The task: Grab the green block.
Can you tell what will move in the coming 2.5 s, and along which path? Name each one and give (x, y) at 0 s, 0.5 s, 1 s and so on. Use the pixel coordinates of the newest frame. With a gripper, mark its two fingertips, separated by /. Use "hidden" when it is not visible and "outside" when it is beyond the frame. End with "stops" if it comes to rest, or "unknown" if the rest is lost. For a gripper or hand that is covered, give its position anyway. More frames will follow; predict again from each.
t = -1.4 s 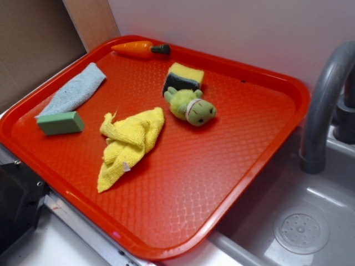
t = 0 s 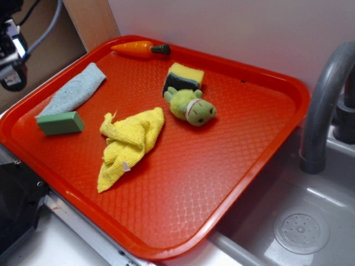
green block: (60, 123) (60, 123) (60, 123) (59, 114) (58, 105) (57, 97)
robot's right gripper: (28, 53)/(30, 73) (45, 70)/(51, 95) (62, 94)/(65, 120) (68, 111)/(71, 137) (70, 117)/(71, 132) (65, 93)/(72, 107)

